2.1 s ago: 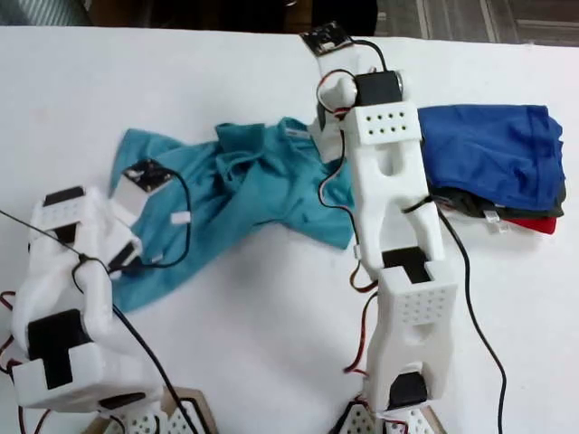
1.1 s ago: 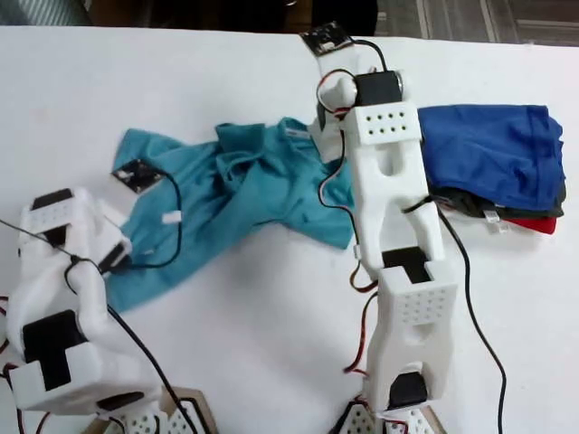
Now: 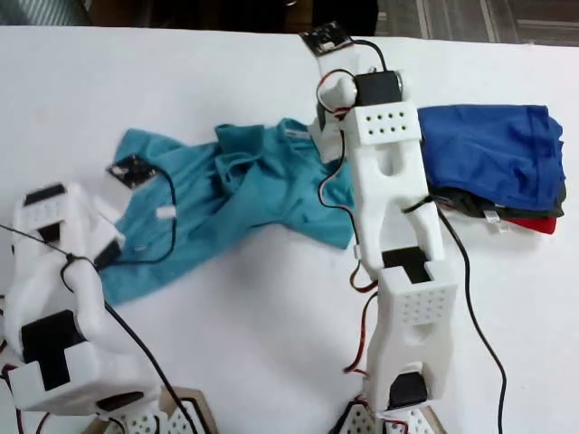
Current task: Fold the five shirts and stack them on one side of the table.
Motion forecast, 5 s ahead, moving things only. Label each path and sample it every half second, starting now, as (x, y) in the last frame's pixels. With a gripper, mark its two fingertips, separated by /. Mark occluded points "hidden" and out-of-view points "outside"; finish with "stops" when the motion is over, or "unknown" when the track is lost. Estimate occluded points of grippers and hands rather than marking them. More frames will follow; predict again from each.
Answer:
teal T-shirt: (226, 200) (220, 203) (215, 206) (214, 207) (196, 205) (192, 207) (191, 210) (191, 211) (193, 209) (194, 208) (211, 182)
left gripper: (116, 247)/(110, 242) (111, 248)/(105, 244) (106, 249)/(101, 245) (105, 250)/(100, 245) (57, 228)/(52, 224) (51, 230)/(46, 225) (55, 236)/(50, 232) (57, 240)/(52, 235) (55, 237)/(50, 233) (53, 235)/(48, 231) (45, 186)/(39, 182)
right gripper: (332, 164)/(342, 160) (319, 168)/(330, 163) (306, 172)/(318, 167) (303, 173)/(316, 167) (299, 177)/(318, 168) (270, 182)/(289, 172) (235, 188)/(252, 176) (216, 185)/(230, 175) (221, 172)/(232, 164) (225, 159)/(234, 153) (289, 98)/(297, 95)

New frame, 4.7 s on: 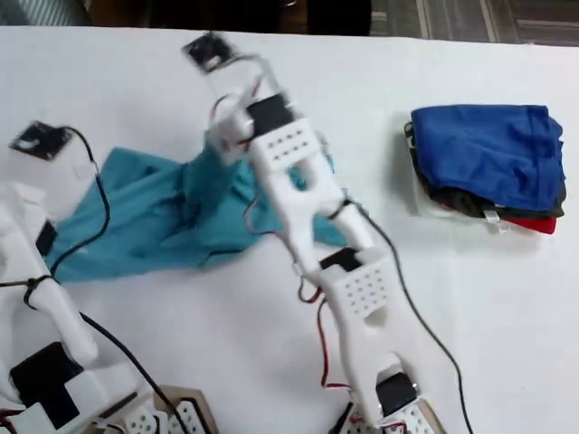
teal T-shirt: (194, 207) (223, 165) (242, 141) (262, 174) (288, 266) (293, 335) (294, 344) (296, 344) (300, 321) (295, 271) (270, 199)
left gripper: (52, 234)/(47, 230) (40, 153)/(33, 149) (26, 98)/(18, 95) (29, 121)/(19, 119) (29, 196)/(22, 199) (7, 248)/(1, 257) (14, 279)/(2, 289) (10, 286)/(0, 295) (9, 269)/(0, 276) (24, 223)/(15, 227) (62, 136)/(52, 134)
right gripper: (227, 154)/(234, 149) (330, 61)/(339, 58) (415, 8)/(430, 9) (484, 47)/(507, 57) (554, 203)/(569, 220) (577, 360)/(577, 377) (577, 365)/(577, 381) (576, 335)/(577, 348) (571, 253)/(577, 260) (531, 147)/(543, 149) (438, 3)/(454, 2)

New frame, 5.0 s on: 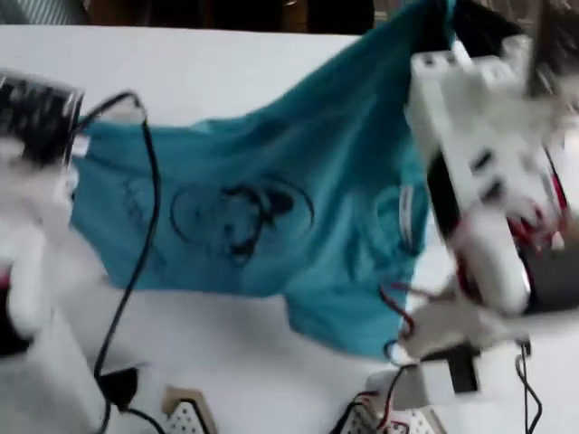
teal T-shirt: (270, 199) (257, 193) (255, 199) (255, 203) (255, 208) (257, 215) (260, 223) (261, 230) (261, 234) stops
left gripper: (62, 136)/(52, 134) (97, 109)/(90, 107) (128, 119)/(122, 117) (137, 143)/(131, 140) (141, 166)/(135, 163) (140, 191)/(133, 188) (137, 218)/(130, 215) (136, 240)/(130, 237) (142, 266)/(135, 263) (146, 277)/(137, 274) (147, 279)/(135, 275)
right gripper: (438, 3)/(454, 2) (371, 40)/(380, 38) (345, 73)/(352, 71) (341, 99)/(348, 97) (340, 118)/(347, 116) (349, 120)/(356, 118) (362, 124)/(369, 123) (369, 186)/(377, 185) (385, 243)/(393, 242) (384, 278)/(392, 276) (380, 299)/(389, 296)

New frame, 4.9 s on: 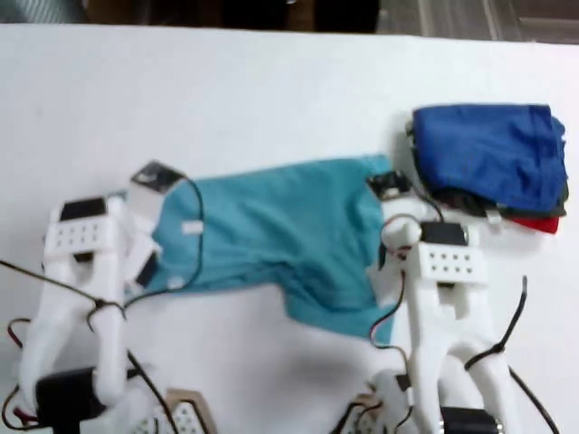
teal T-shirt: (261, 237) (262, 237) (263, 238) (263, 238) (262, 237) (261, 231) (260, 225) stops
left gripper: (148, 283)/(138, 279) (142, 263)/(126, 257) (136, 243)/(114, 236) (138, 220)/(114, 212) (149, 194)/(128, 188) (145, 180)/(132, 175) (141, 165)/(135, 163) (148, 162)/(129, 158) (149, 204)/(129, 198) (149, 264)/(135, 261) (153, 286)/(142, 283)
right gripper: (379, 302)/(387, 299) (384, 287)/(398, 283) (389, 272)/(408, 266) (375, 240)/(398, 233) (343, 192)/(364, 185) (348, 183)/(363, 178) (354, 174)/(361, 171) (358, 173)/(376, 167) (350, 181)/(369, 175) (328, 264)/(345, 255) (304, 297)/(320, 285)

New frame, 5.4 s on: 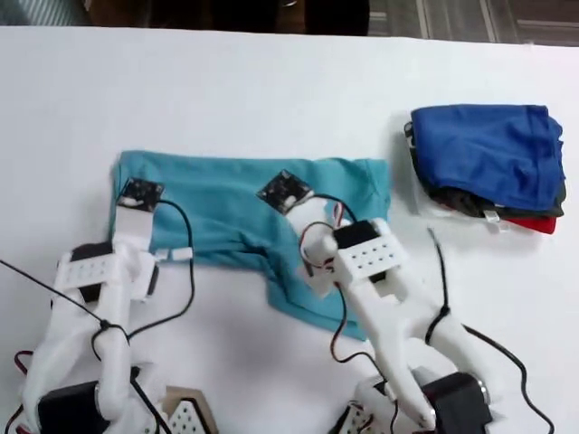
teal T-shirt: (260, 225) (260, 225) (260, 225) (260, 225) (260, 225) (260, 225) (260, 225) (260, 225) (259, 224) (257, 219) (255, 212)
right gripper: (315, 293)/(331, 281) (341, 311)/(357, 299) (346, 312)/(362, 300) (323, 325)/(340, 310) (308, 329)/(327, 314) (308, 321)/(327, 307) (314, 331)/(331, 316) (314, 332)/(330, 318) (310, 332)/(317, 325) (308, 305)/(315, 299) (310, 263)/(315, 257)

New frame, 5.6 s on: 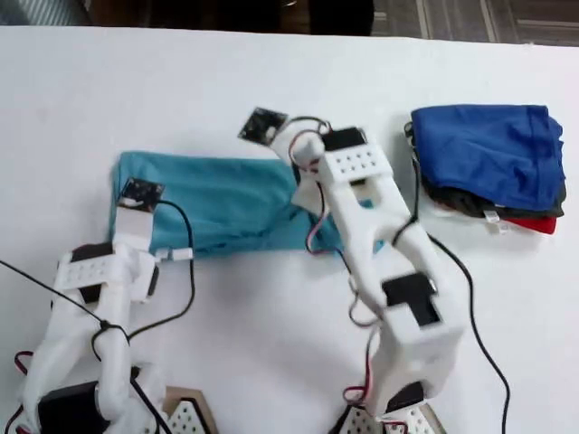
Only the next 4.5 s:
right gripper: (311, 212)/(317, 206) (315, 182)/(321, 175) (325, 175)/(340, 162) (336, 182)/(350, 169) (347, 188)/(360, 176) (358, 195)/(369, 184) (364, 208)/(375, 195) (363, 222)/(371, 212) (355, 188)/(363, 180) (276, 210)/(283, 203)

